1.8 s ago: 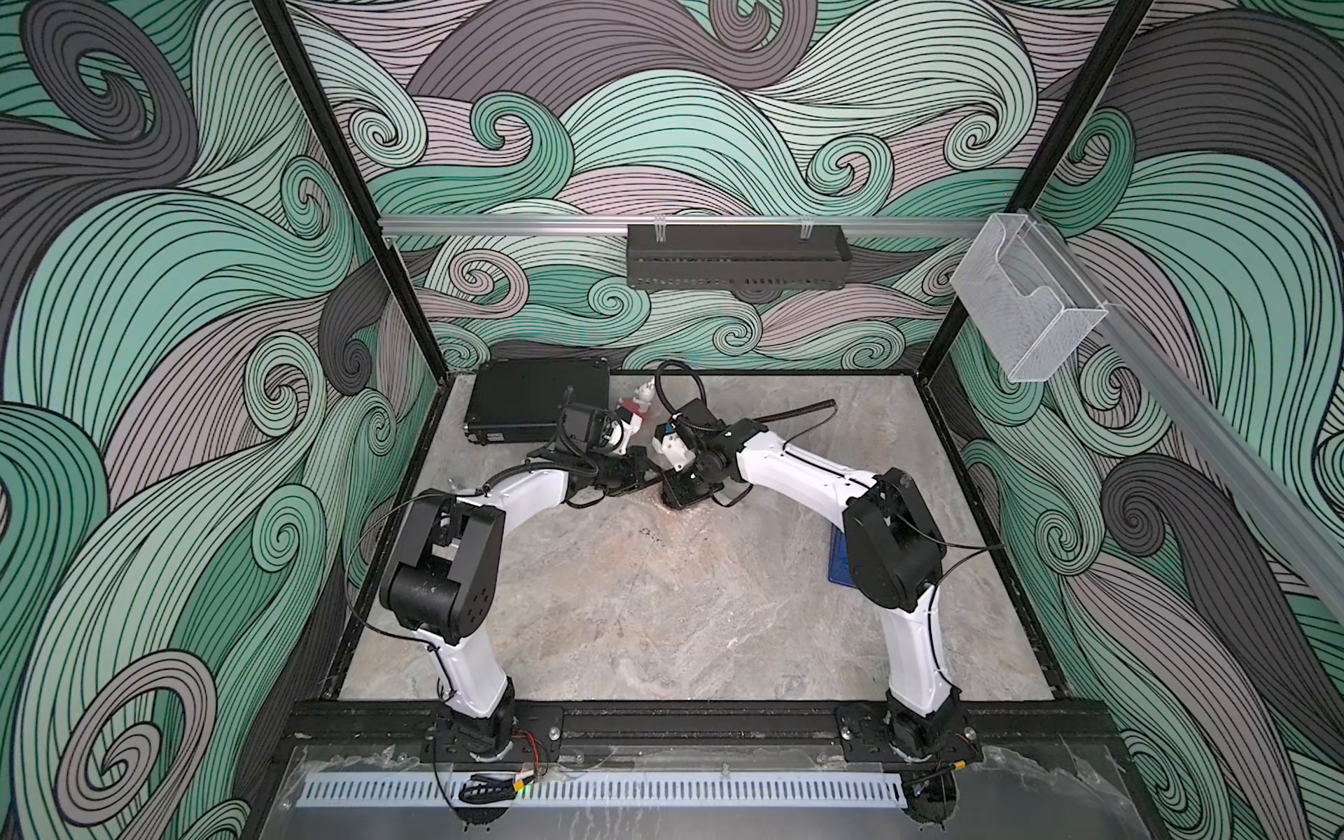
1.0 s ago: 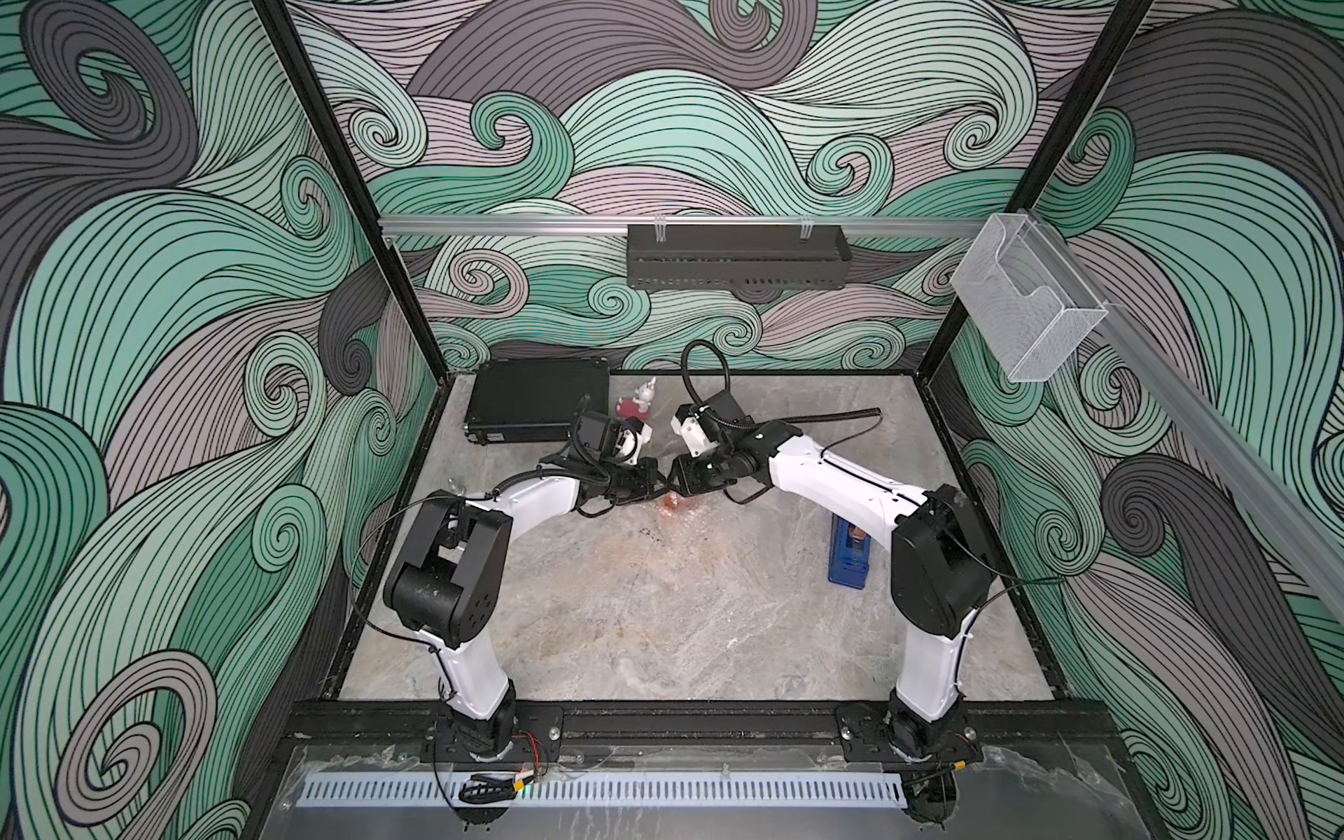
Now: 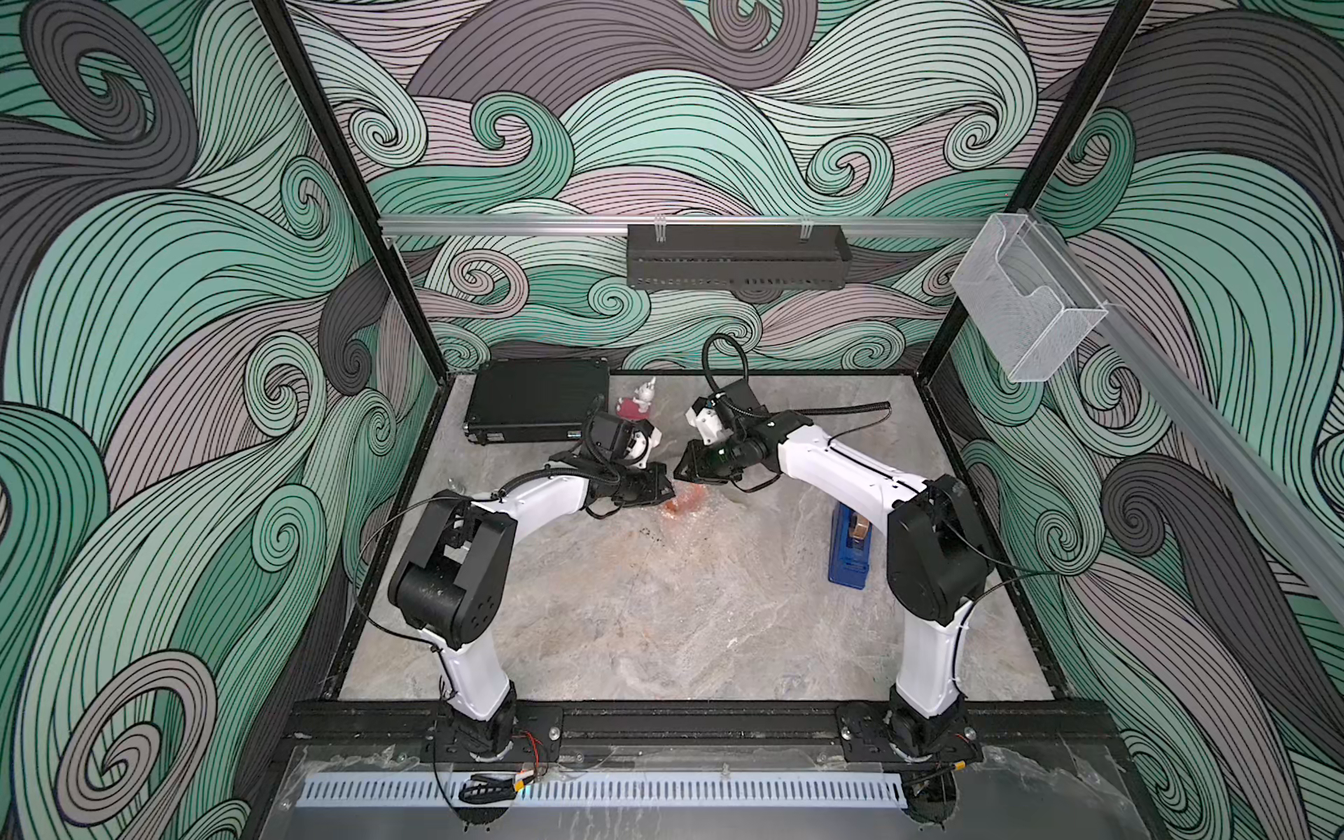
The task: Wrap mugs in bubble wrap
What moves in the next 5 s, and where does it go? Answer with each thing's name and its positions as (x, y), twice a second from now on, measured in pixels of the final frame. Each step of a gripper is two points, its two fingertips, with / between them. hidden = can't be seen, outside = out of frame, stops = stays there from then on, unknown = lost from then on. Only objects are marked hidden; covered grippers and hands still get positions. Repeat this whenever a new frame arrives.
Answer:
robot's left gripper: (675, 494)/(676, 494) (676, 497)/(677, 497) (666, 471)/(681, 468) (660, 486)/(675, 484) (661, 493)/(677, 493) (662, 496)/(678, 495) (660, 501)/(676, 500) (644, 501)/(667, 499) (646, 498)/(671, 497) (653, 505)/(676, 503) (653, 508)/(679, 505)
robot's right gripper: (676, 475)/(685, 476) (690, 491)/(690, 491) (692, 495)/(692, 495) (691, 496)/(691, 496) (688, 492)/(700, 490) (699, 488)/(700, 488) (681, 501)/(681, 501) stops

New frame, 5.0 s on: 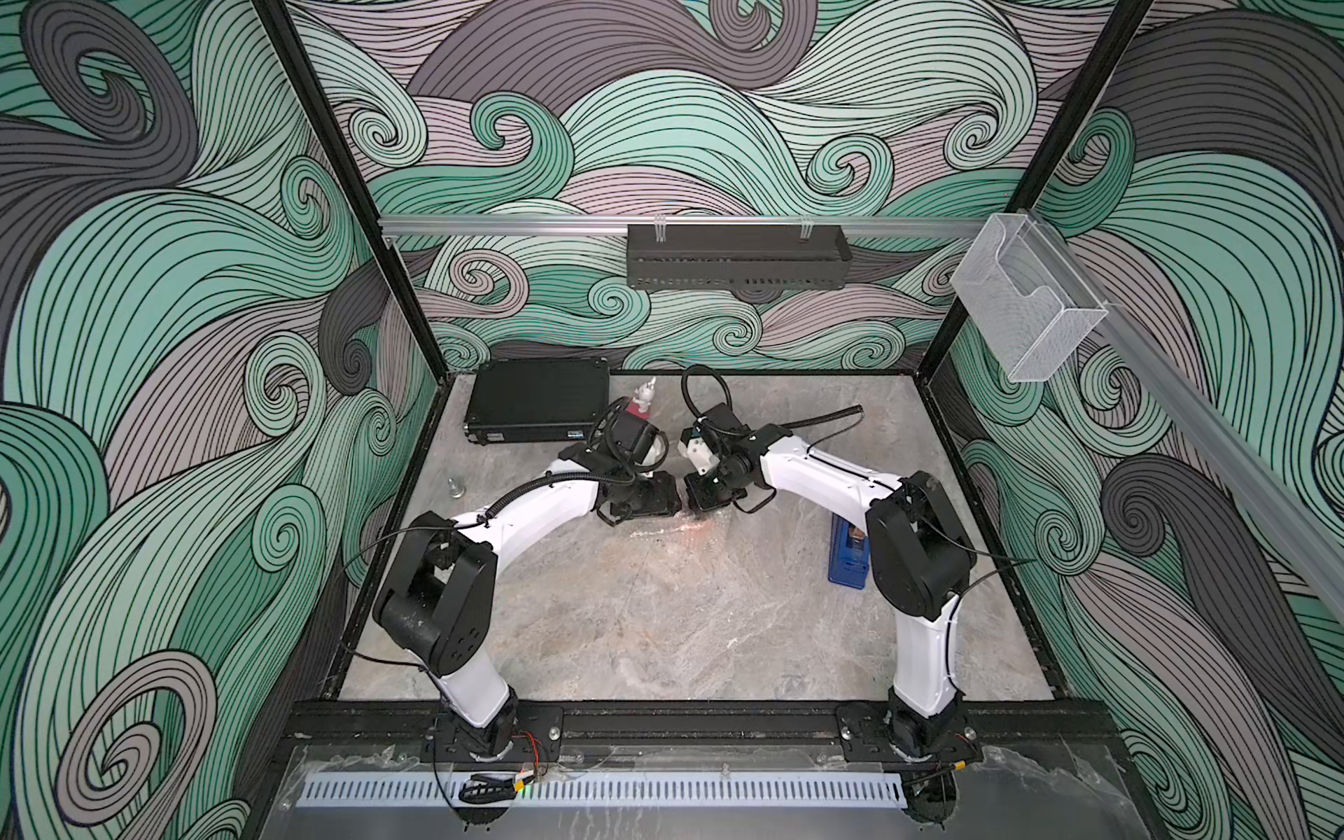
blue tape dispenser: (848, 542) (848, 542) (848, 542) (848, 542) (848, 542) (848, 542) (825, 525) (805, 510) stops
robot's right gripper: (691, 506)/(691, 505) (688, 504)/(688, 504) (689, 498)/(691, 497) (726, 484)/(767, 480) (827, 521)/(883, 533) (831, 524)/(880, 536) (823, 518)/(850, 523) (784, 495)/(821, 495) (802, 497)/(830, 503) (792, 495)/(812, 504) (796, 497)/(815, 506)

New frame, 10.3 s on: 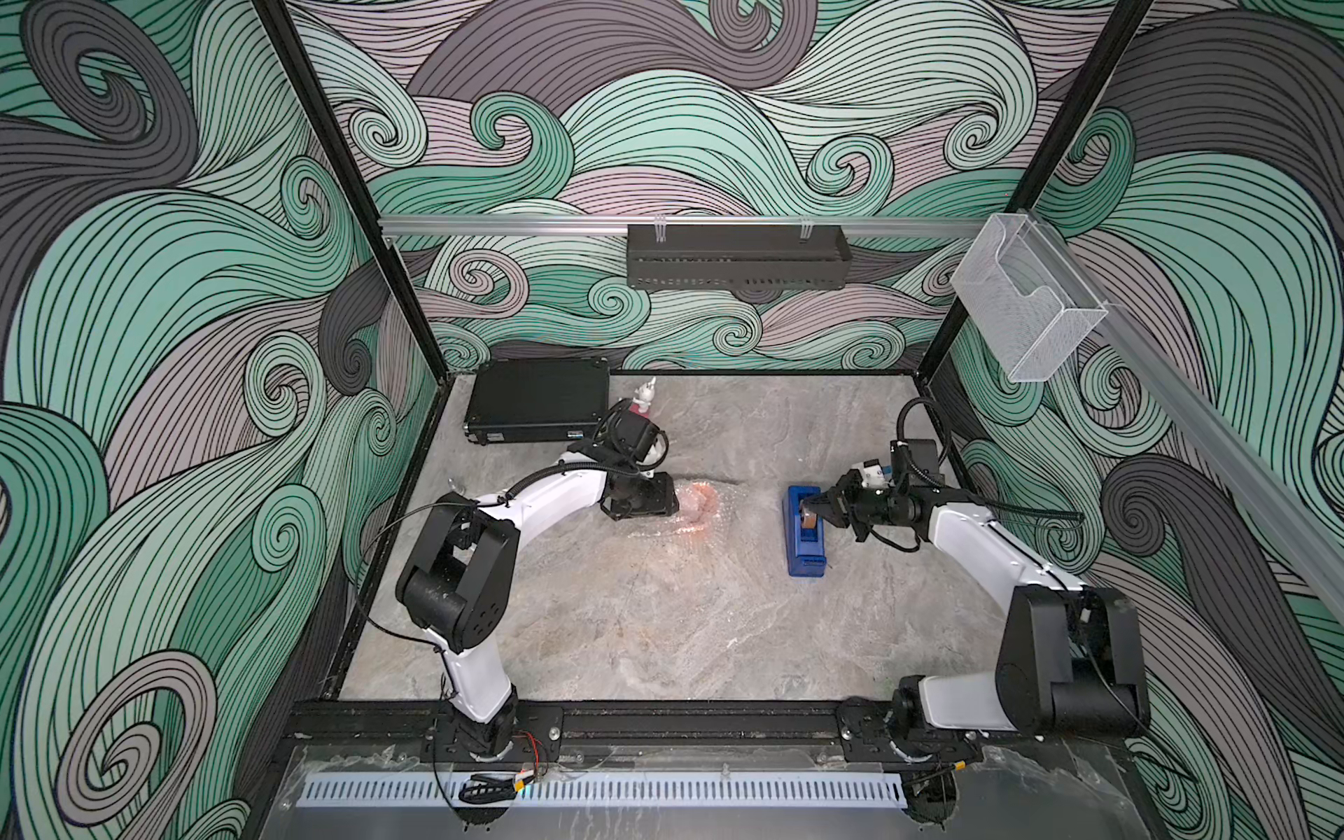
robot's right gripper: (804, 503)/(804, 503) (802, 467)/(802, 467) (806, 489)/(806, 489) (817, 563)/(817, 563) (812, 583)/(812, 583) (807, 594)/(807, 594) (775, 524)/(775, 524) (697, 474)/(697, 474) (685, 493)/(685, 493) (687, 505)/(687, 506) (688, 512)/(688, 512)

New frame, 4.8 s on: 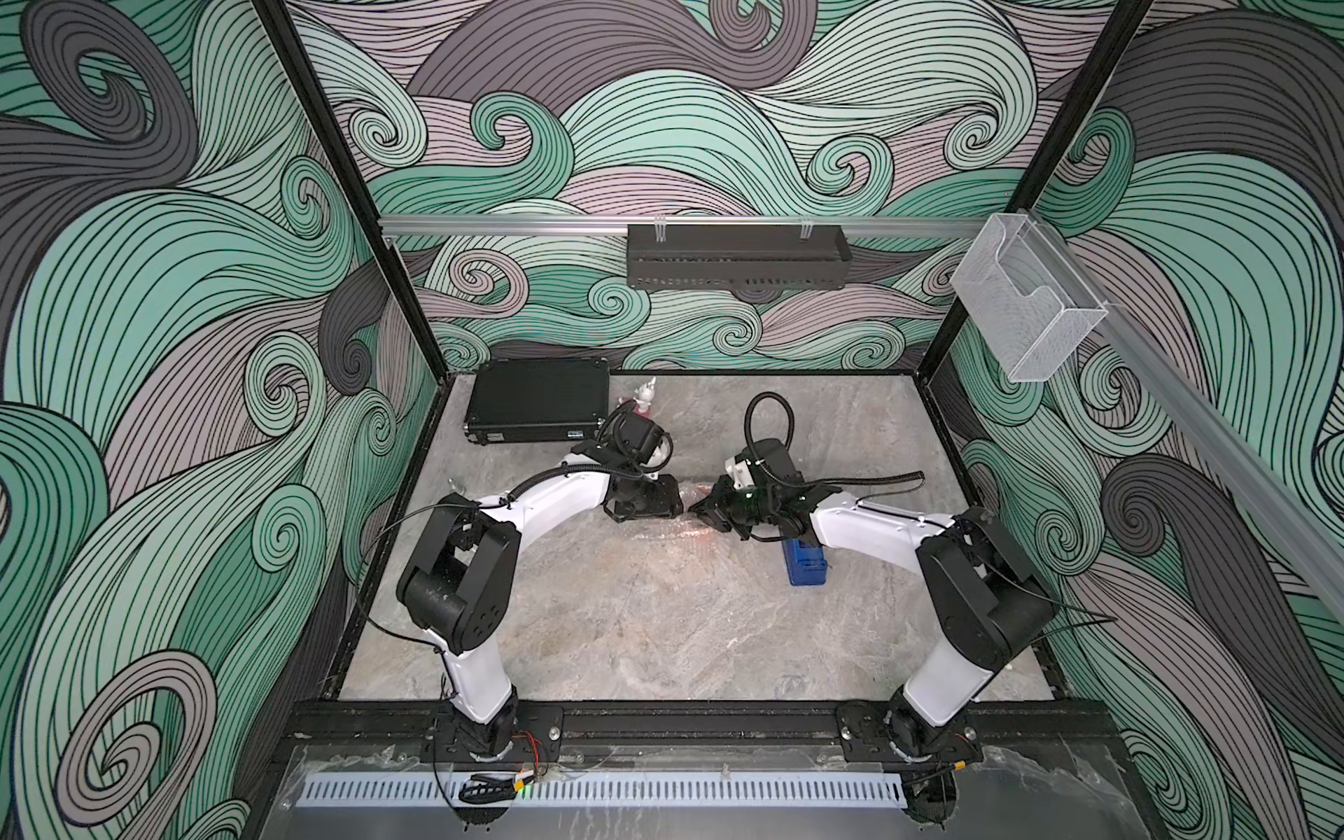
robot's left gripper: (658, 512)/(682, 511) (659, 511)/(683, 510) (655, 493)/(679, 493) (682, 514)/(691, 513) (686, 528)/(695, 528) (682, 550)/(691, 551) (680, 527)/(688, 528) (693, 528)/(699, 528) (691, 542)/(697, 542) stops

